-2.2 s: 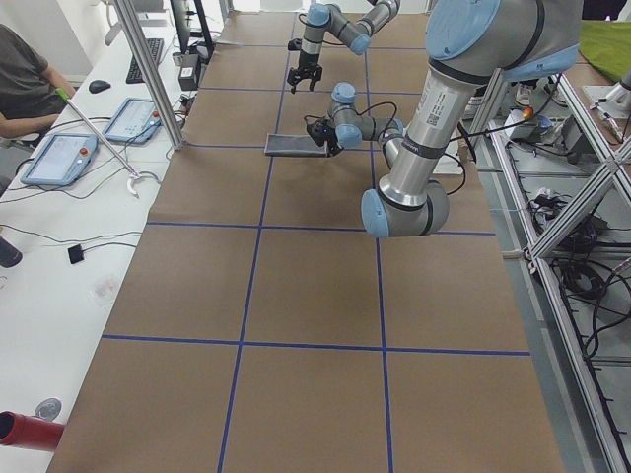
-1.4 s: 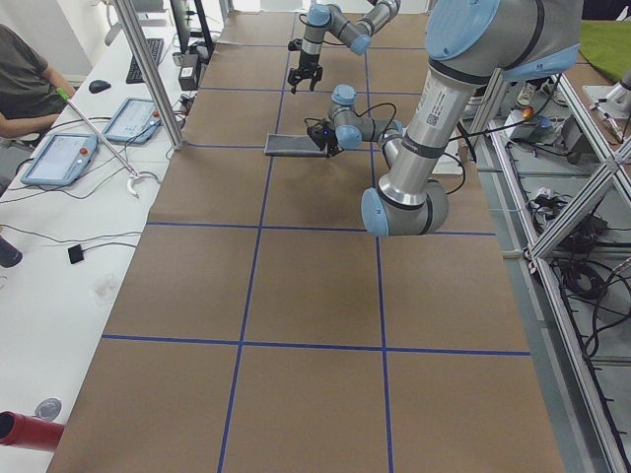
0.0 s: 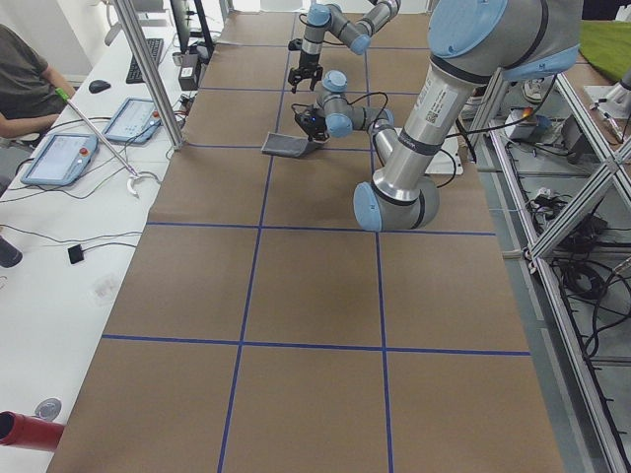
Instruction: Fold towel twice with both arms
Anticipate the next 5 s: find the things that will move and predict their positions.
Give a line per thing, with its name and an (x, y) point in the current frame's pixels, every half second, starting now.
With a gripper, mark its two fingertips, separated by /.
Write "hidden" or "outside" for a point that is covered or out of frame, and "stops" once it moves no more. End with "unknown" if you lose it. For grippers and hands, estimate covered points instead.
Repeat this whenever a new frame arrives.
grey towel: (291, 145) (285, 142) (280, 140) (278, 139) (277, 140) (277, 141) (276, 143) stops
robot's left gripper: (310, 140)/(310, 140) (284, 133)/(284, 133) (271, 127)/(271, 127) (267, 123)/(267, 123) (263, 125)/(263, 125) (258, 130)/(257, 129) (256, 137)/(244, 123) (257, 138)/(243, 122) (265, 142)/(251, 127) (277, 154)/(264, 139) (275, 149)/(261, 134)
robot's right gripper: (295, 95)/(311, 92) (295, 95)/(312, 92) (293, 93)/(310, 91) (293, 93)/(310, 90) (293, 93)/(310, 90) (293, 93)/(310, 90) (293, 93)/(310, 90) (292, 94)/(309, 92) (282, 103)/(299, 102) stops

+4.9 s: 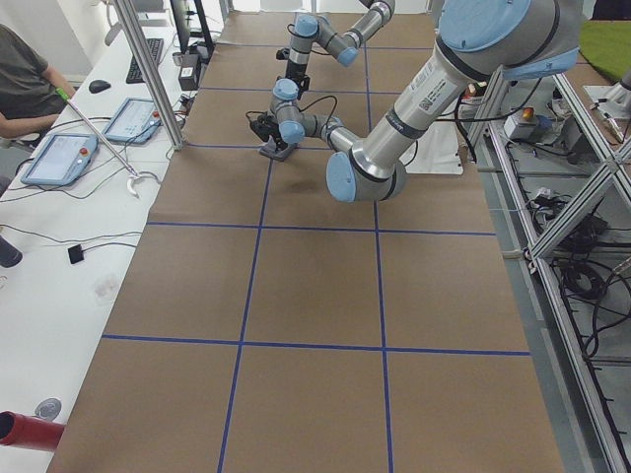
robot's left gripper: (276, 151)/(262, 136) (275, 149)/(260, 135) (277, 157)/(262, 143) (275, 156)/(260, 142) (267, 160)/(252, 143) (270, 197)/(264, 175) (268, 255)/(276, 231) (267, 292)/(278, 265) (272, 325)/(282, 292) (274, 324)/(280, 291) (275, 319)/(280, 286)
robot's right gripper: (281, 103)/(298, 102) (281, 103)/(298, 101) (280, 102)/(297, 101) (280, 102)/(297, 100) (273, 92)/(290, 90) (270, 75)/(284, 71) (288, 51)/(296, 45) (305, 25)/(307, 18) (311, 17)/(311, 9) (312, 18)/(312, 9) (316, 19)/(316, 12)

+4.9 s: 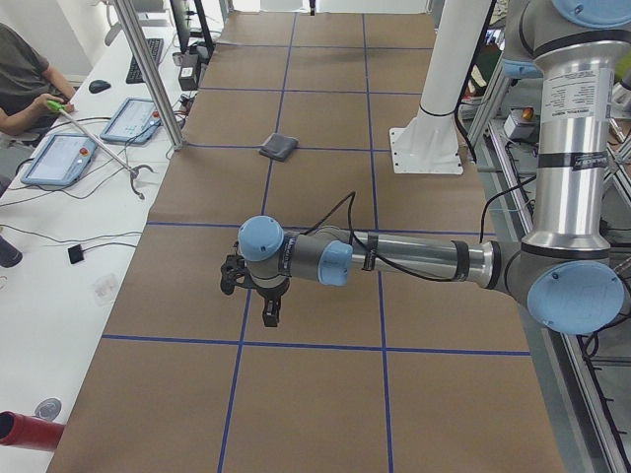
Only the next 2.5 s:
robot's left gripper: (275, 320)/(280, 287) (274, 316)/(279, 283) (274, 315)/(280, 282) (274, 316)/(280, 283) (273, 315)/(279, 282) (274, 305)/(281, 272)

